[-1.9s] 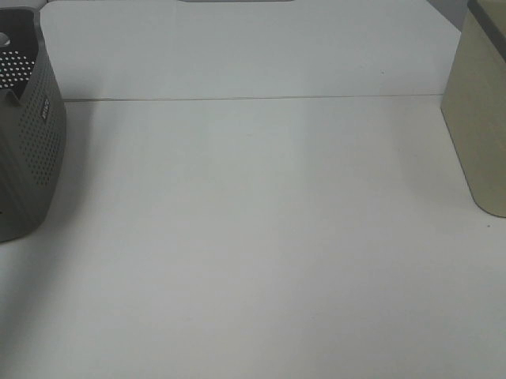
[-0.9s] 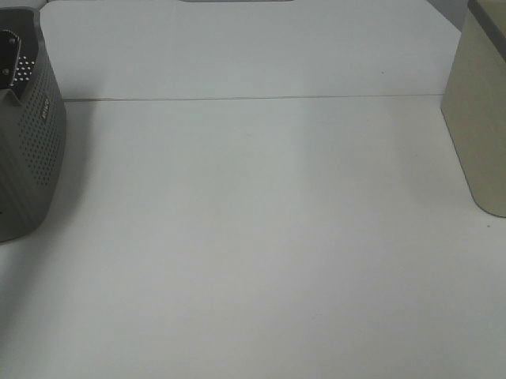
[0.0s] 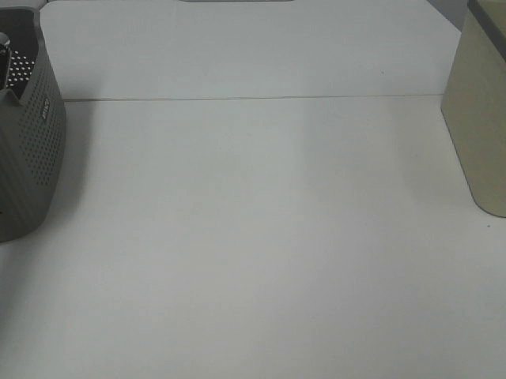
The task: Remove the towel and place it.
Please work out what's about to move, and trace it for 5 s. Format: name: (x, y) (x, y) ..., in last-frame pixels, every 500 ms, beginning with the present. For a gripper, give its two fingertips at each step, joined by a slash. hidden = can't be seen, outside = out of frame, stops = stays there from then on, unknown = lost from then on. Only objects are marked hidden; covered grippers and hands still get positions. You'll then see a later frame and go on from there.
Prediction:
blue towel: hidden hidden hidden hidden (3, 68) (31, 48) (40, 43) (45, 34) (56, 37) (77, 42) (96, 46)
right gripper: outside outside outside outside outside outside outside (372, 96)/(402, 57) (261, 29)/(263, 10) (205, 25)/(202, 12) (173, 36)/(170, 25)

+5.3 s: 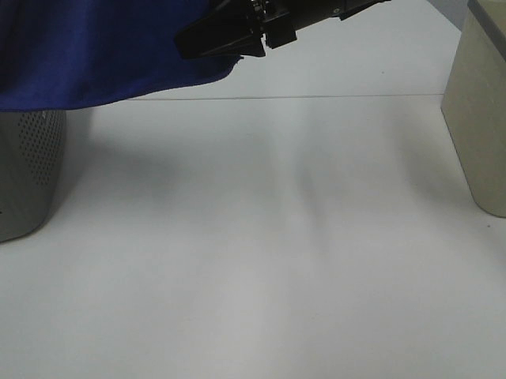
blue towel: (103, 47) (109, 50) (138, 41) (106, 45) (184, 57) (271, 67) (263, 64) (246, 64) (234, 64) (251, 55) (240, 57)
right gripper: (180, 51)/(177, 40) (188, 50)/(184, 41) (239, 37)/(236, 30) outside outside outside outside outside outside outside outside

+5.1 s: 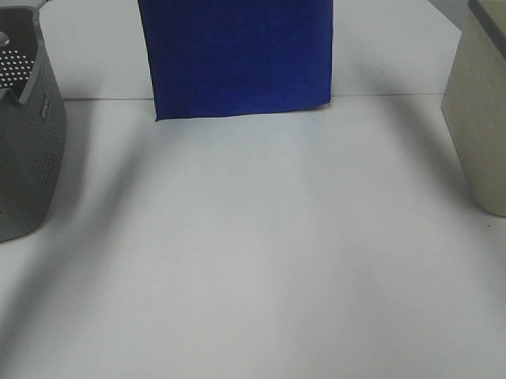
blue towel: (239, 57) (234, 58) (235, 59) (235, 61) (232, 67) (229, 73) (230, 83) (231, 93) (239, 121) (247, 168) (256, 218)
right gripper: outside outside outside outside outside outside outside (372, 2)/(378, 4) (396, 62)/(404, 71) outside outside

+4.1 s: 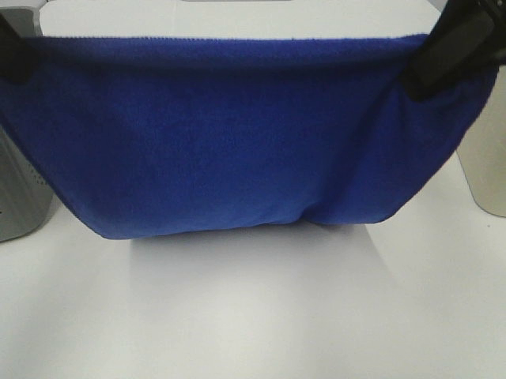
blue towel: (241, 130) (250, 181) (258, 232) (265, 272) stops
left gripper: (25, 79)/(33, 69) outside outside outside outside outside outside outside outside (87, 366)/(152, 377) (91, 243)/(152, 256)
right gripper: (404, 82)/(413, 94) outside outside outside outside outside outside outside outside (392, 281)/(448, 285) (402, 177)/(455, 193)

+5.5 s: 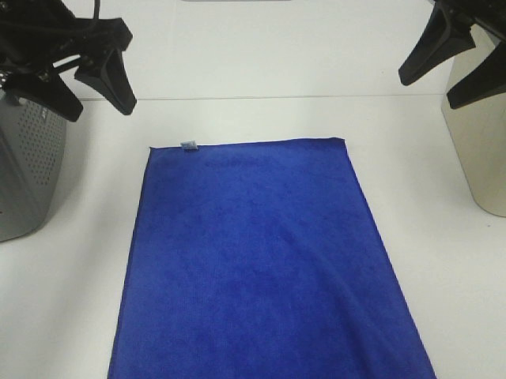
blue towel: (261, 272) (261, 272) (261, 272) (261, 272) (261, 272) (261, 272) (261, 272) (261, 272) (261, 272) (255, 265) (247, 251)
left gripper: (74, 120)/(128, 114) (92, 111)/(140, 104) (117, 126)/(158, 118) (124, 144)/(161, 131) (134, 155)/(168, 144) (138, 159)/(172, 146) (138, 159)/(172, 146) (162, 155)/(196, 147) (177, 154)/(189, 153) (185, 128)/(190, 127) (186, 88)/(191, 85)
right gripper: (404, 81)/(452, 105) (378, 60)/(421, 82) (351, 88)/(387, 105) (337, 121)/(370, 135) (329, 134)/(359, 145) (325, 141)/(354, 152) (325, 141)/(354, 152) (309, 143)/(336, 151) (311, 149)/(319, 153) (315, 142)/(318, 145) (317, 110)/(319, 113)

